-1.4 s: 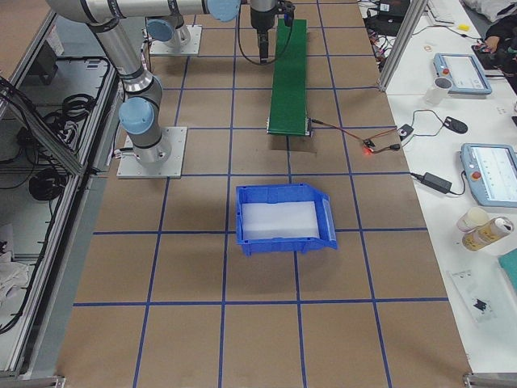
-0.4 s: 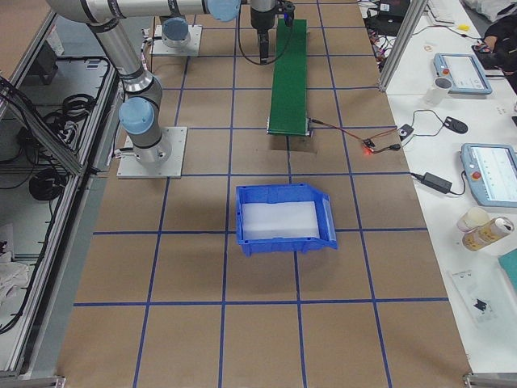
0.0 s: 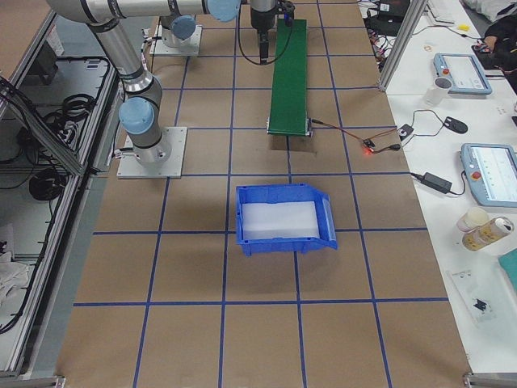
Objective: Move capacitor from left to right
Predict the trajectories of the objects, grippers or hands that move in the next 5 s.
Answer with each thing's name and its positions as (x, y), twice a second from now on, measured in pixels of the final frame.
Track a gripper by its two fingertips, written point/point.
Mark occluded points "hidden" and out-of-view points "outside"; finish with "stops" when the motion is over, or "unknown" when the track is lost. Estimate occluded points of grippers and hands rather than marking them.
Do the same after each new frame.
robot's left gripper: outside outside outside outside outside/(250, 5) (249, 3)/(250, 9) (245, 1)/(246, 8) (244, 2)/(244, 7) (244, 2)/(244, 5) outside outside

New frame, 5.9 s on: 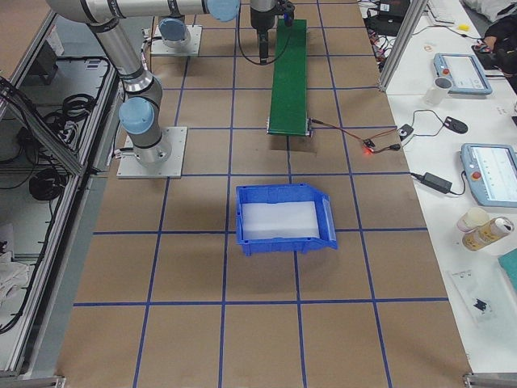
robot's left gripper: (281, 14)/(281, 18) (288, 20)/(288, 24) (293, 21)/(293, 24) (296, 22)/(296, 26) (295, 23)/(295, 26) (293, 25)/(293, 29) (291, 27)/(291, 32) (291, 18)/(291, 27) outside/(276, 2) outside outside
robot's right gripper: (262, 49)/(263, 65) (262, 49)/(263, 65) (262, 49)/(263, 65) (262, 49)/(263, 65) (262, 49)/(264, 65) (262, 49)/(264, 65) (262, 49)/(264, 65) (264, 50)/(266, 66) (278, 62)/(280, 78) (282, 78)/(283, 94) (284, 84)/(284, 100)

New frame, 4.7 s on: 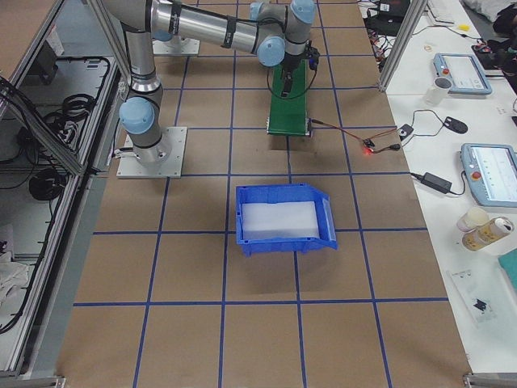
small dark capacitor: hidden hidden hidden hidden hidden hidden hidden hidden hidden (288, 104) (290, 115)
robot's right gripper: (283, 80)/(283, 96) (284, 84)/(285, 101) (285, 89)/(287, 108) (286, 96)/(288, 114) (288, 97)/(288, 115) (289, 97)/(289, 115) (289, 92)/(288, 110) (288, 85)/(286, 102) (286, 87)/(284, 102) (285, 96)/(285, 107) (290, 107)/(290, 112)

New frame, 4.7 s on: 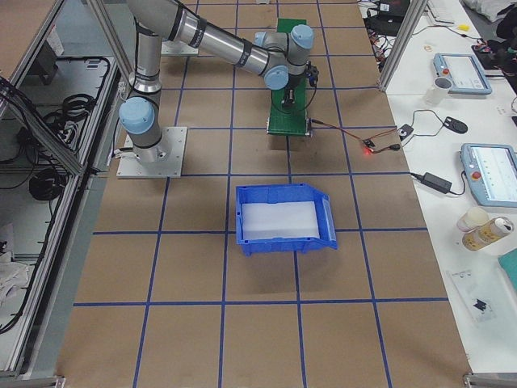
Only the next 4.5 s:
small dark capacitor: (288, 104) (292, 121) (296, 138) (293, 181) (290, 212) (286, 217) (282, 222) stops
robot's right gripper: (285, 101)/(286, 107) (292, 110)/(293, 115) (292, 135)/(296, 141) (288, 185)/(294, 191) (288, 206)/(295, 213) (280, 161)/(298, 179) (267, 92)/(279, 109) (257, 44)/(262, 59) (253, 36)/(258, 50) (253, 36)/(258, 50)

